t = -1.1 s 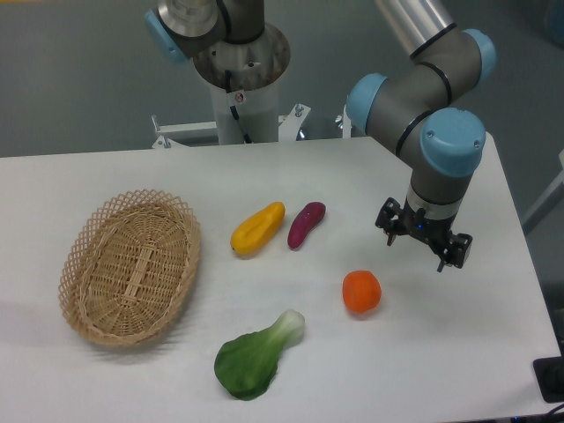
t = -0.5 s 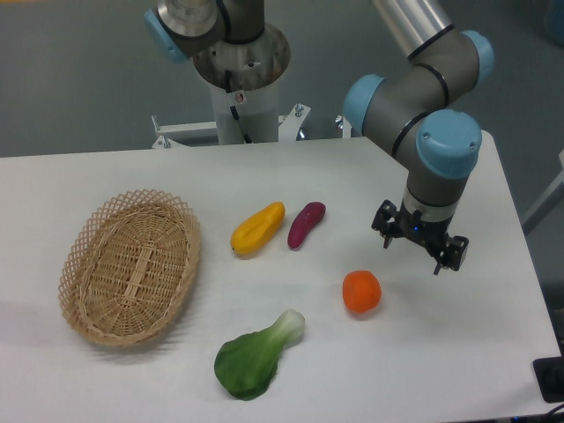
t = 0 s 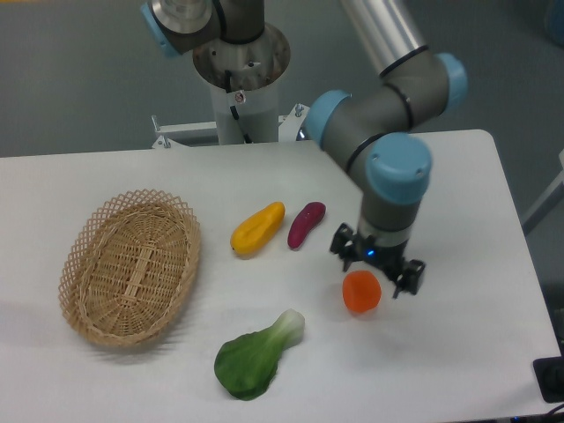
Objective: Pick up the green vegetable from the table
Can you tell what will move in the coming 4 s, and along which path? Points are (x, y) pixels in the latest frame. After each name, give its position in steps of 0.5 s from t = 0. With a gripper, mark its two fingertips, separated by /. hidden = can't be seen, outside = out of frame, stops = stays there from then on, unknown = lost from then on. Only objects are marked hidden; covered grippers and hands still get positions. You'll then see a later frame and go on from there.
green bok choy: (256, 358) (256, 358) (256, 358) (256, 358) (256, 360) (257, 359) (287, 340) (337, 317) (365, 302)
gripper: (395, 292)/(349, 267) (341, 319)/(296, 294) (312, 331)/(271, 304) (303, 343)/(265, 316) (299, 337)/(276, 321) (291, 329)/(284, 325) (319, 306)/(312, 301) (369, 283)/(360, 279) (396, 271)/(386, 265)

